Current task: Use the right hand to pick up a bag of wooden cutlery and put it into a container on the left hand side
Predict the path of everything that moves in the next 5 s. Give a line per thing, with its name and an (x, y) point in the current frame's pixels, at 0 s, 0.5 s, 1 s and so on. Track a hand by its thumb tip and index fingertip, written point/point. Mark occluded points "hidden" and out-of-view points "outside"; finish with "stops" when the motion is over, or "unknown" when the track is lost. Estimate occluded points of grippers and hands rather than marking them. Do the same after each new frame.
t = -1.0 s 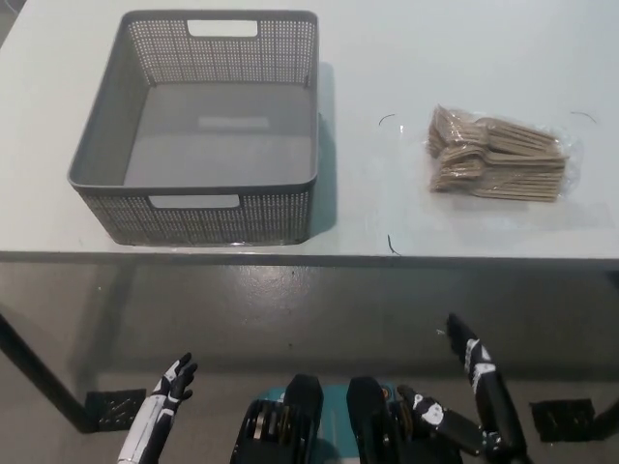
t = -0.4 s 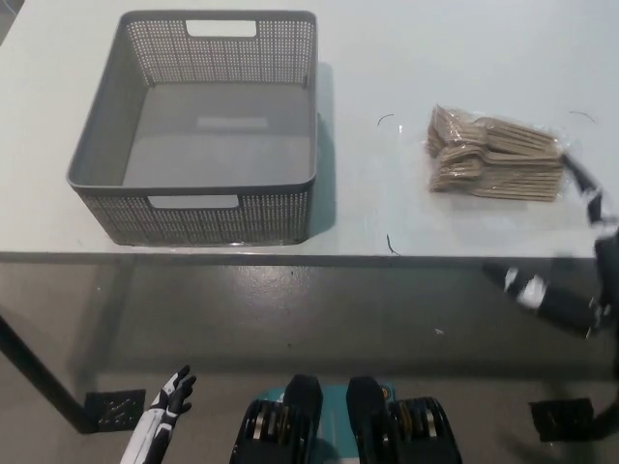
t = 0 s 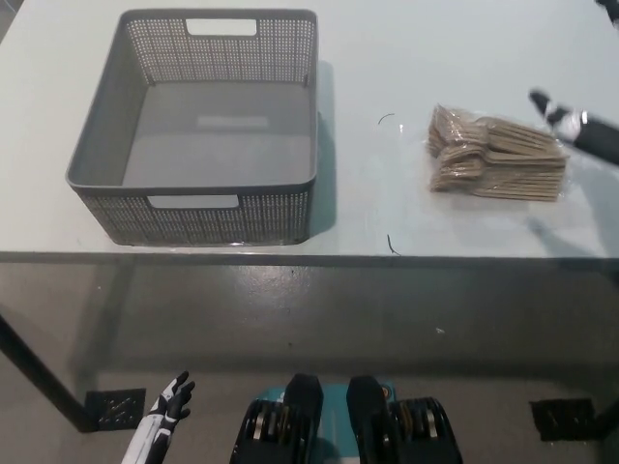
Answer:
bag of wooden cutlery: (496, 157) (496, 157) (496, 157) (496, 157) (496, 157) (498, 159) (498, 160) (500, 158) (506, 142) (505, 58) (401, 19)
left hand: (190, 412)/(187, 372) (190, 418)/(188, 379) (194, 421)/(192, 382) (202, 450)/(203, 410) (203, 453)/(204, 412) (205, 446)/(207, 406) (209, 415)/(212, 377) (211, 395)/(213, 357) (211, 381)/(212, 342) (210, 373)/(212, 334) (211, 373)/(213, 335)
right hand: (532, 94)/(585, 0) (494, 65)/(517, 0) (515, 133)/(529, 78) (511, 161)/(522, 107) (500, 153)/(509, 103) (476, 169)/(486, 116) (473, 172)/(485, 122) (482, 162)/(493, 118) (482, 132)/(495, 88) (488, 32)/(503, 0) (387, 0)/(403, 0)

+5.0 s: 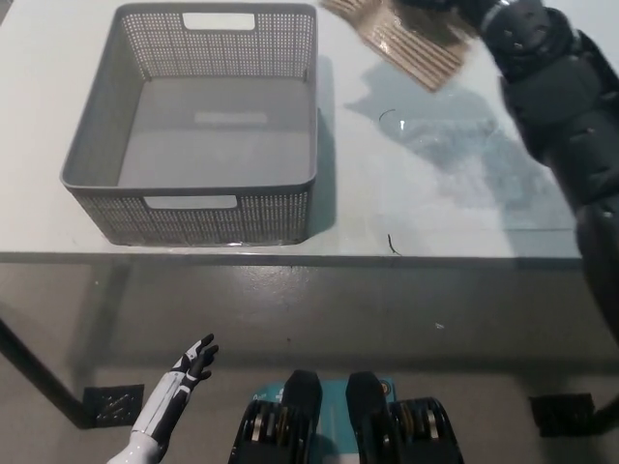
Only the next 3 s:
bag of wooden cutlery: (401, 19) (260, 37) (197, 104) (202, 161) stops
left hand: (211, 373)/(213, 335) (218, 367)/(221, 330) (225, 364)/(230, 326) (227, 368)/(234, 330) (228, 370)/(235, 332) (227, 366)/(234, 329) (222, 356)/(228, 319)
right hand: (387, 0)/(403, 0) (251, 0)/(262, 0) (192, 0)/(208, 0) (236, 19)/(263, 3) (325, 75)/(355, 10) (395, 183)/(427, 104) (436, 306)/(469, 233)

